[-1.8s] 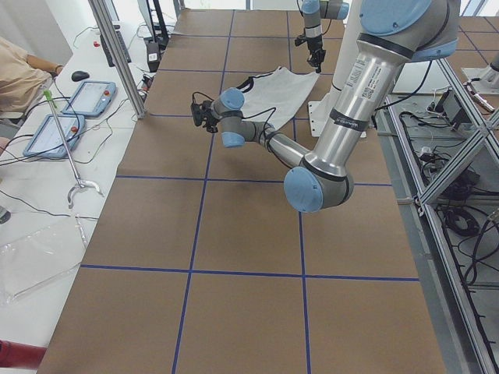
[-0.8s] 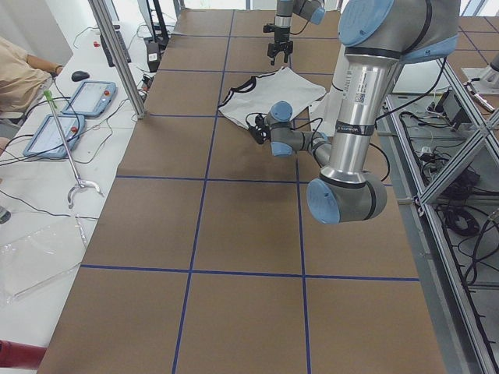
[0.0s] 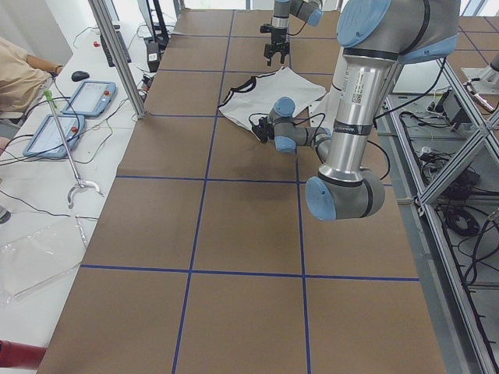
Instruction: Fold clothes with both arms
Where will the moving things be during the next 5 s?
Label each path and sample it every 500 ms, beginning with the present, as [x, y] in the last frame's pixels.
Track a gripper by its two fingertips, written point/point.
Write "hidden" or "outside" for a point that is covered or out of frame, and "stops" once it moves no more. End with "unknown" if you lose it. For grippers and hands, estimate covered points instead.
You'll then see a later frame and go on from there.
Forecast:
white T-shirt with black trim: [271, 100] [262, 105] [253, 110] [245, 113] [240, 115] stops
robot's left gripper: [266, 137]/[264, 134] [261, 133]/[261, 133] [220, 129]/[220, 129] [189, 121]/[188, 119] [193, 120]/[189, 110] [195, 120]/[191, 110] [195, 120]/[191, 110] [195, 120]/[192, 110] [195, 121]/[192, 112] stops
robot's right gripper: [269, 67]/[281, 65] [269, 67]/[281, 65] [268, 68]/[280, 66] [267, 70]/[279, 68] [274, 82]/[284, 80] [282, 93]/[293, 91] [283, 97]/[293, 94] [282, 100]/[290, 98] [284, 96]/[285, 96] stops

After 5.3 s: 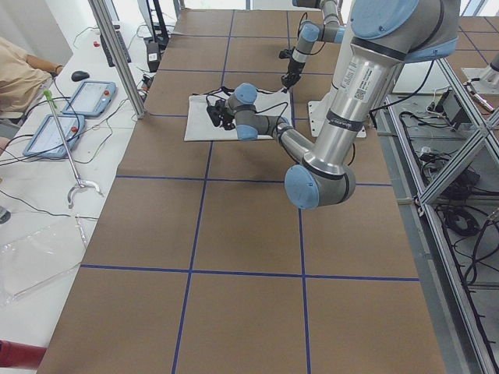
white T-shirt with black trim: [238, 116] [238, 116] [238, 116] [238, 116] [238, 116] [239, 115] [242, 113] [247, 111] [244, 111] [238, 111] [232, 111]
robot's left gripper: [220, 126]/[215, 116] [263, 128]/[257, 120] [290, 135]/[284, 128] [293, 136]/[287, 130] [290, 133]/[290, 133] [291, 130]/[291, 130] [293, 120]/[293, 119] [297, 103]/[296, 103] [269, 103]/[268, 102] [232, 107]/[232, 107] [221, 113]/[221, 113]
robot's right gripper: [285, 93]/[285, 93] [285, 93]/[285, 93] [285, 93]/[286, 93] [286, 93]/[286, 93] [286, 93]/[286, 93] [286, 92]/[286, 92] [289, 85]/[289, 84] [292, 73]/[292, 73] [263, 71]/[264, 71] [235, 71]/[235, 71] [222, 77]/[223, 76]

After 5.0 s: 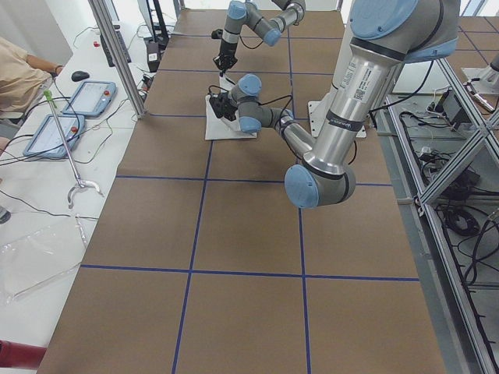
robot's left gripper: [220, 114]/[220, 113] [215, 118]/[215, 118] [208, 124]/[208, 123] [198, 136]/[193, 122] [193, 143]/[189, 125] [181, 167]/[185, 148] [158, 208]/[172, 189] [152, 241]/[170, 218] [178, 245]/[195, 221] [191, 246]/[207, 222] [200, 244]/[216, 220]
robot's right gripper: [222, 77]/[222, 77] [218, 83]/[219, 83] [208, 86]/[210, 86] [185, 81]/[195, 79] [184, 66]/[195, 63] [197, 42]/[204, 38] [207, 19]/[209, 13] outside outside outside outside

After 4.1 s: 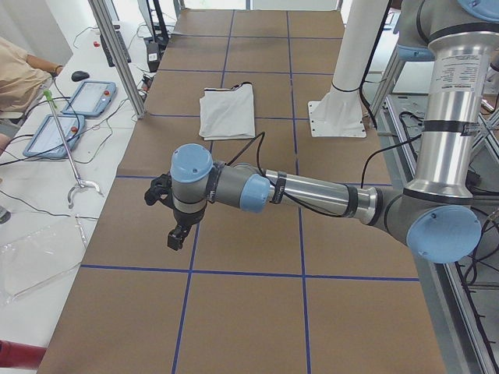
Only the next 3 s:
robot's left gripper: [179, 246]/[196, 222] [193, 246]/[209, 222] [201, 246]/[216, 221] [202, 264]/[215, 237] [199, 271]/[211, 244] [199, 268]/[211, 241] [198, 261]/[211, 235]
robot's right gripper: outside outside outside [248, 5]/outside stops

